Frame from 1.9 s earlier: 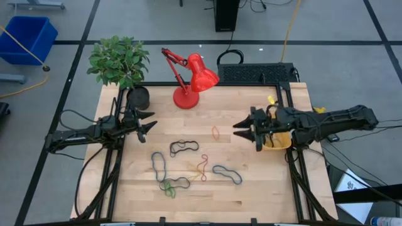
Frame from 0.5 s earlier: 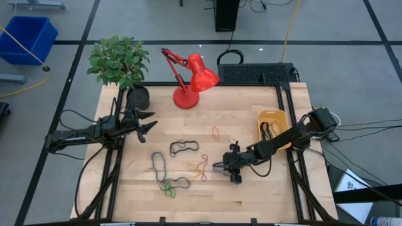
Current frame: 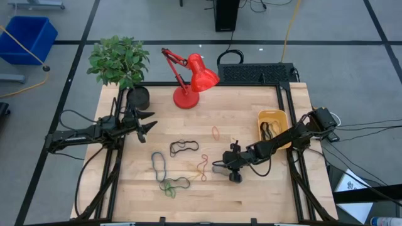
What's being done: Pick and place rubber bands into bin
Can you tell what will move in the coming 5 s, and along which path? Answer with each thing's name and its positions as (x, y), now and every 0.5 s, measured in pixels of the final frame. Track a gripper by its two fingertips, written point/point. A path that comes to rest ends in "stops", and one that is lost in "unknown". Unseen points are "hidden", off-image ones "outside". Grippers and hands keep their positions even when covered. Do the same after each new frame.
blue rubber band: (227, 173) (220, 148) (240, 129) (257, 120) (269, 124) hidden hidden (269, 134) stops
robot's right gripper: (224, 168)/(224, 168) (223, 144)/(223, 144) (238, 118)/(238, 118) (259, 107)/(259, 107) (273, 121)/(273, 121) (275, 135)/(276, 134) (271, 135)/(276, 132) (243, 127)/(246, 123) (224, 118)/(226, 112) (215, 125)/(218, 120) (216, 131)/(219, 127)

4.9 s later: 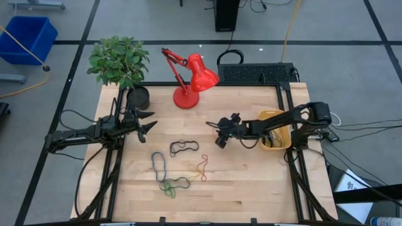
small orange rubber band: hidden (215, 133) (215, 133) hidden hidden hidden hidden hidden hidden (266, 132) (266, 132)
robot's right gripper: (216, 130)/(219, 126) (216, 134)/(219, 131) (218, 132)/(218, 132) (217, 117)/(217, 117) (246, 98)/(246, 98) (267, 114)/(267, 114) (272, 130)/(272, 130) (270, 131)/(270, 131) (268, 131)/(273, 130) (248, 115)/(252, 112) (231, 124)/(232, 117)

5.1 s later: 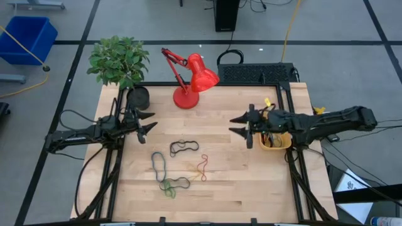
robot's left gripper: (155, 114)/(158, 123) (159, 115)/(160, 124) (188, 134)/(187, 144) (209, 156)/(206, 166) (207, 155)/(205, 164) (205, 159)/(203, 168) (204, 161)/(203, 166) (204, 163)/(204, 163) (206, 153)/(206, 153) (211, 136)/(211, 136) (213, 133)/(213, 133)
robot's right gripper: (229, 128)/(230, 121) (226, 131)/(227, 124) (228, 131)/(229, 124) (230, 134)/(231, 128) (230, 141)/(231, 134) (231, 141)/(231, 134) (231, 141)/(231, 134) (231, 141)/(231, 134) (231, 141)/(231, 134) (227, 141)/(227, 135) (216, 143)/(217, 136)

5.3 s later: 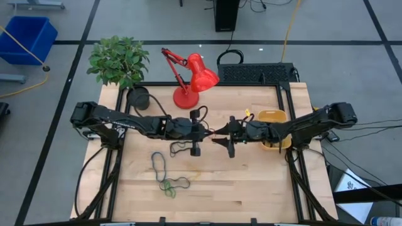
red rubber band: (212, 135) (216, 135) (220, 135) (228, 135) (252, 131) (277, 127) hidden hidden (273, 136) stops
robot's left gripper: (213, 132)/(213, 132) (213, 130)/(213, 130) (213, 129)/(213, 131) (205, 127)/(206, 135) (203, 127)/(204, 135) (203, 123)/(204, 130) (202, 122)/(204, 129) (202, 125)/(204, 132) (198, 131)/(197, 138) (197, 138)/(195, 145) (194, 139)/(193, 146)
robot's right gripper: (212, 139)/(212, 133) (212, 137)/(212, 136) (214, 136)/(214, 136) (227, 125)/(227, 125) (254, 118)/(254, 118) (275, 123)/(275, 123) (277, 134)/(278, 134) (277, 136)/(277, 136) (270, 135)/(277, 132) (265, 134)/(272, 131) (264, 134)/(271, 131)

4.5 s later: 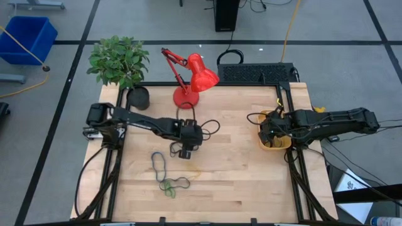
thick black rubber band: (185, 147) (185, 147) (185, 147) (188, 144) (203, 135) (208, 133) (208, 134) (208, 136) (212, 135) (230, 128) (247, 121)
thin grey rubber band: (178, 148) (178, 148) (178, 148) (181, 148) (194, 149) stops
robot's left gripper: (197, 138)/(195, 145) (194, 139)/(193, 146) (194, 143)/(194, 144) (194, 140)/(194, 140) (205, 128)/(205, 128) (212, 125)/(212, 125) (213, 125)/(213, 125) (212, 125)/(212, 126) (213, 125)/(213, 126) (212, 124)/(212, 128) (200, 130)/(201, 137)
robot's right gripper: (265, 134)/(272, 131) (264, 134)/(271, 131) (264, 134)/(270, 130) (261, 126)/(267, 123) (241, 123)/(242, 116) (230, 136)/(230, 128) (217, 140)/(217, 133) (211, 139)/(211, 135) (211, 137)/(211, 137) (212, 136)/(212, 136) (236, 119)/(236, 119)

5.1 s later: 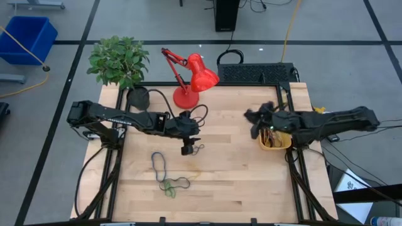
thick black rubber band: (251, 119) (265, 129) (273, 137) stops
robot's left gripper: (200, 130)/(201, 138) (200, 128)/(201, 136) (200, 127)/(201, 135) (201, 127)/(202, 134) (199, 128)/(200, 136) (197, 129)/(198, 137) (196, 129)/(197, 137) (196, 129)/(197, 137) (193, 131)/(194, 139) (194, 141)/(194, 148) (196, 145)/(195, 151)
robot's right gripper: (244, 115)/(244, 115) (267, 119)/(267, 119) (277, 131)/(277, 131) (274, 133)/(275, 132) (269, 135)/(275, 131) (268, 134)/(275, 131) (268, 134)/(274, 130) (268, 128)/(274, 126) (266, 131)/(272, 129) (263, 130)/(269, 128) (263, 130)/(268, 128)

